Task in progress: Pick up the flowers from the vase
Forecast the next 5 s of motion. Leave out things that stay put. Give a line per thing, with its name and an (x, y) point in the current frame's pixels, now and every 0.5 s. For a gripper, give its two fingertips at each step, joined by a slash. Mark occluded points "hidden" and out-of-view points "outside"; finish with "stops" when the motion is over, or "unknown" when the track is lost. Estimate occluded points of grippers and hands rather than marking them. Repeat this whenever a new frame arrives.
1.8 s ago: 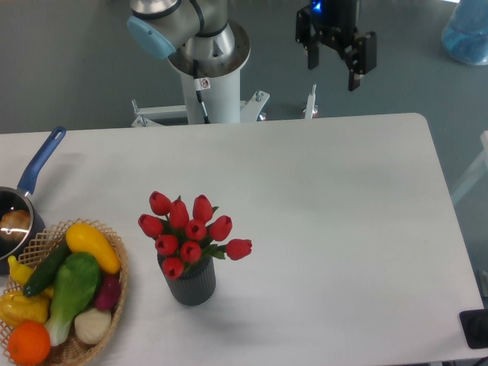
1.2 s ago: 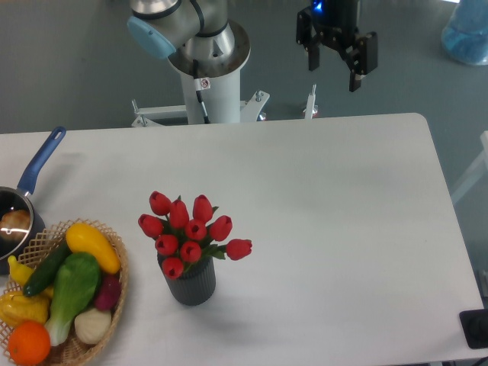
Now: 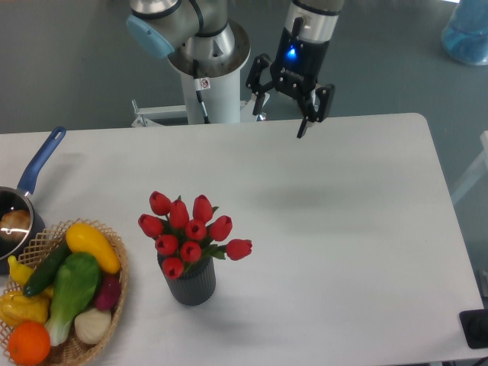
gripper: (296, 137)/(255, 116) (275, 164)/(236, 140) (256, 196)/(220, 169) (251, 221)/(213, 194) (245, 234)/(207, 206) (238, 239)/(200, 210) (226, 241)/(190, 211) (219, 244)/(183, 214) (212, 253)/(177, 221) (208, 255)/(174, 223) (208, 259)/(174, 226)

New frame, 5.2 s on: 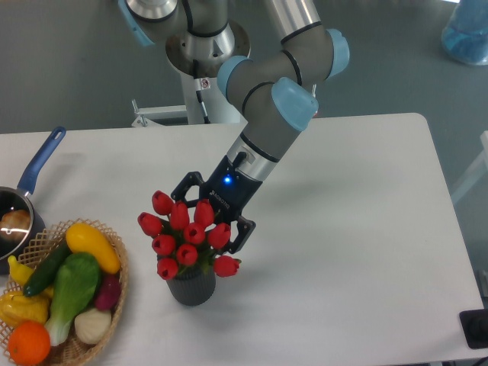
red tulip bouquet: (187, 240) (182, 246) (179, 249) (180, 246) (173, 247) (173, 248) (172, 245) (175, 231) (181, 206) (186, 179) (195, 160)
gripper: (208, 259)/(174, 226) (200, 258)/(176, 236) (193, 255)/(180, 242) (198, 257)/(175, 235) (195, 255)/(174, 234) (185, 248)/(179, 242) (186, 246)/(180, 240) (186, 233)/(179, 227) (191, 216)/(184, 210) (190, 191)/(181, 184) (197, 177)/(187, 171)

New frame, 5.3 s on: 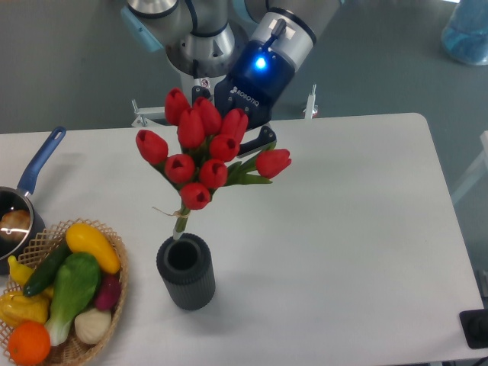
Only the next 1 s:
red tulip bouquet: (204, 156) (236, 156) (258, 159)
gripper: (204, 174)/(194, 167) (233, 173)/(223, 167) (264, 185)/(254, 179)

